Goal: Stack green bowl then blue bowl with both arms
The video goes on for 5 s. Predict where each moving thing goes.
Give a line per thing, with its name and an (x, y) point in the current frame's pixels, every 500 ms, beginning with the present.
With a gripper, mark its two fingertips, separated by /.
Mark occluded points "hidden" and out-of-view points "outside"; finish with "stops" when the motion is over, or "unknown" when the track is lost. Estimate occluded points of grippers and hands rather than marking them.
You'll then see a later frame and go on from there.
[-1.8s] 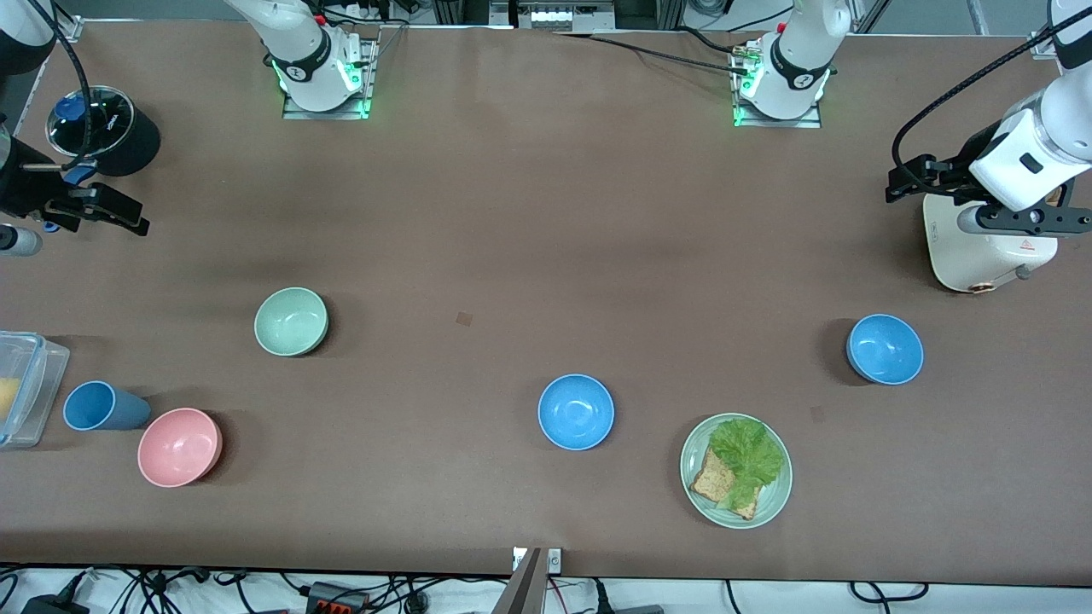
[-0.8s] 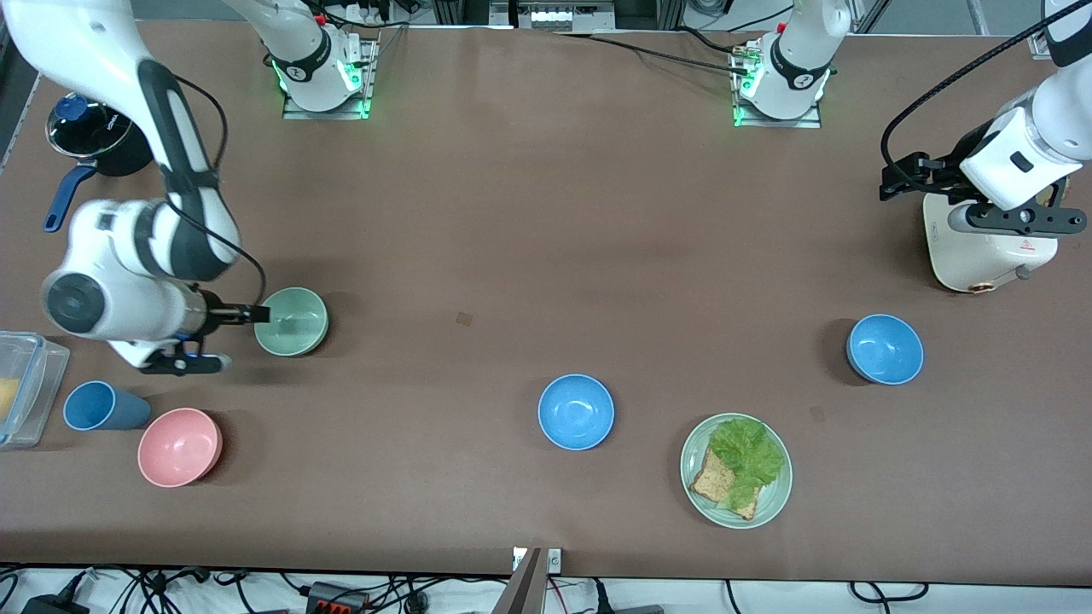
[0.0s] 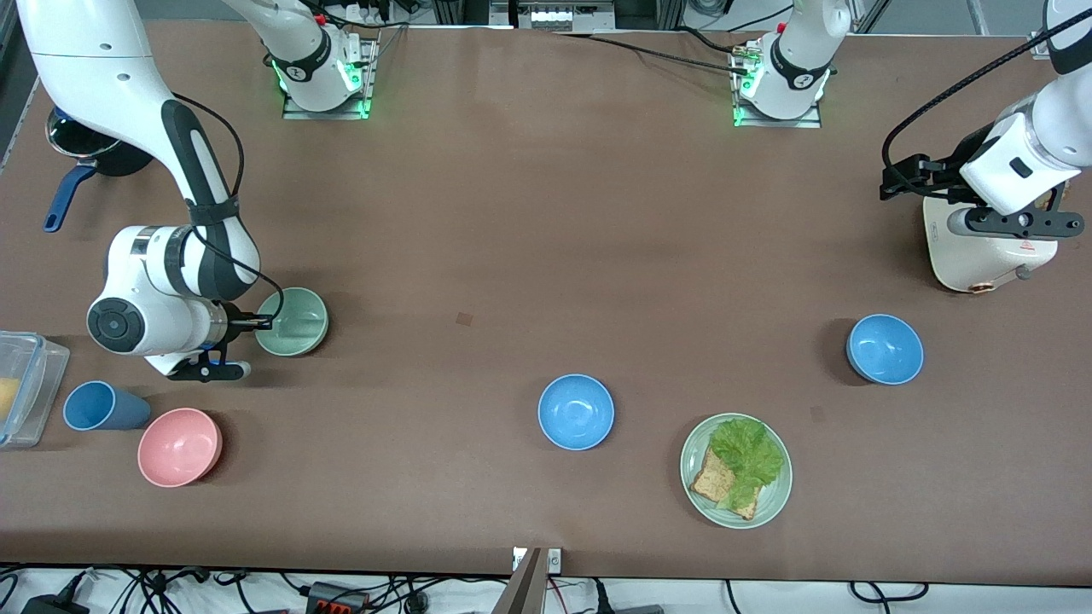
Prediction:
green bowl: (292, 321) (312, 326) (424, 302) (526, 271) (553, 264) stops
blue bowl: (886, 348) (886, 348) (886, 348) (886, 348) (886, 348) (886, 348) (884, 348) (874, 342) (843, 318) (762, 274) (639, 259)
robot's left gripper: (883, 194)/(946, 198) (883, 194)/(946, 198) (887, 196)/(949, 199) (919, 246)/(976, 243) (901, 317)/(953, 317) (906, 342)/(954, 344) (881, 343)/(924, 346) (896, 345)/(907, 346) (879, 329)/(882, 330) (797, 275)/(800, 275) (670, 257)/(672, 256)
robot's right gripper: (250, 321)/(265, 321) (267, 333)/(269, 332) (392, 306)/(394, 306) (490, 272)/(492, 271) (522, 266)/(524, 266) (505, 275)/(537, 275) (356, 301)/(410, 314) (236, 324)/(291, 340) (88, 323)/(147, 332) (53, 300)/(115, 305) (61, 270)/(125, 275)

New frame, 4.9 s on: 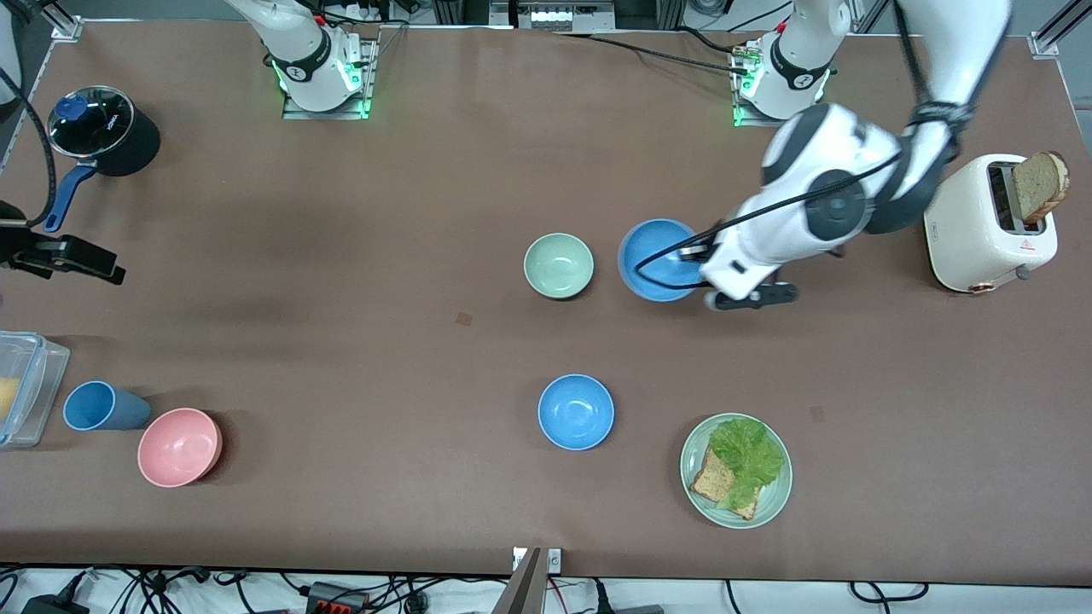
blue bowl: (660, 259) (556, 258) stops
robot's left gripper: (693, 256)/(695, 256) (586, 245)/(587, 245) (588, 251)/(590, 251) (584, 246)/(586, 245) (590, 250)/(595, 249) (605, 262)/(625, 257) (672, 272)/(699, 269) (737, 287)/(782, 292) (805, 296)/(858, 318) (862, 280)/(926, 291) (909, 234)/(974, 231)
robot's right gripper: (55, 272)/(120, 277) (77, 254)/(139, 258) (86, 244)/(148, 246) stops

